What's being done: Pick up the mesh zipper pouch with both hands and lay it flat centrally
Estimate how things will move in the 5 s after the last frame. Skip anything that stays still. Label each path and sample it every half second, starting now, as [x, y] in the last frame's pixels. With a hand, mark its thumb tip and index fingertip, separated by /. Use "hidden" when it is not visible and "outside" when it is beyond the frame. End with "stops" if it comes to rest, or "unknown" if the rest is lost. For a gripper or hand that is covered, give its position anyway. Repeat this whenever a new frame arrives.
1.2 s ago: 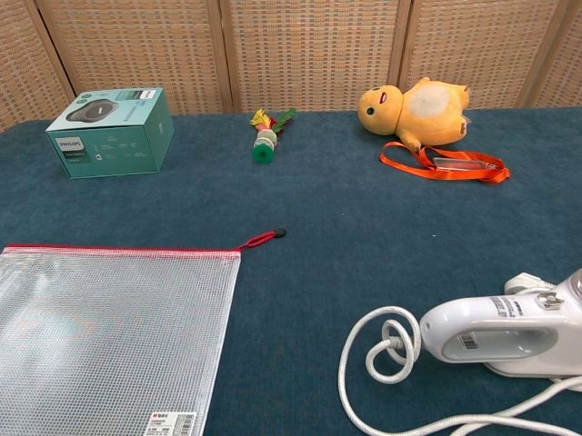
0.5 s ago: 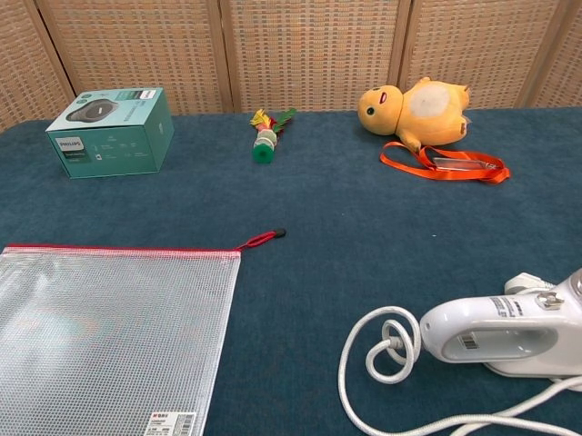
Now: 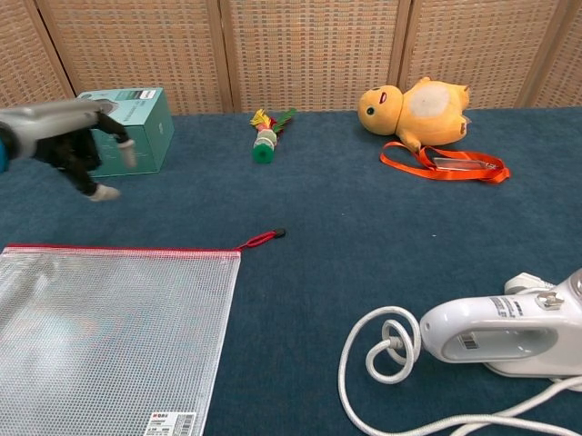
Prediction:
mesh pouch with red zipper: [88, 343] [88, 343] [88, 343] [88, 343] [88, 343] [88, 343] [93, 340] [116, 324] [157, 293] [192, 275] [213, 275]
left robot hand: [118, 193]/[132, 165] [232, 218]/[240, 205] [261, 230]/[267, 223] [267, 240]/[272, 231] [270, 243]/[274, 234] [272, 245]/[275, 238] [271, 233]/[273, 227] [270, 183]/[272, 176] [267, 104]/[270, 95] [287, 77]/[290, 68] [322, 86]/[325, 78]
right robot hand: outside outside outside outside outside outside outside outside outside [493, 142]/[456, 112] [391, 143]/[376, 130]

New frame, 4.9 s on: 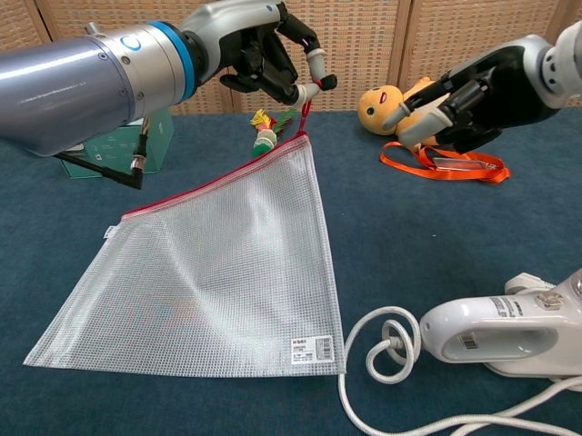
mesh pouch with red zipper: [208, 276] [228, 269] [239, 265] [242, 263] [245, 261] [253, 247] [279, 220] [293, 184] [305, 149] [308, 132] [300, 153]
left robot hand: [317, 88]/[320, 80] [338, 81]/[340, 72] [347, 79]/[349, 71] [349, 77]/[350, 68] [346, 78]/[347, 70] [323, 84]/[326, 76] [270, 92]/[273, 84] [225, 101]/[226, 93] [155, 82]/[157, 74] [118, 72]/[120, 64] [105, 68]/[102, 38]
right robot hand: [401, 140]/[384, 127] [356, 154]/[349, 139] [330, 154]/[335, 137] [322, 151]/[331, 135] [329, 145]/[334, 135] [331, 124]/[335, 114] [346, 83]/[352, 75] [361, 45]/[366, 43] [402, 25]/[405, 23] [421, 20]/[425, 18] [434, 34]/[441, 13]

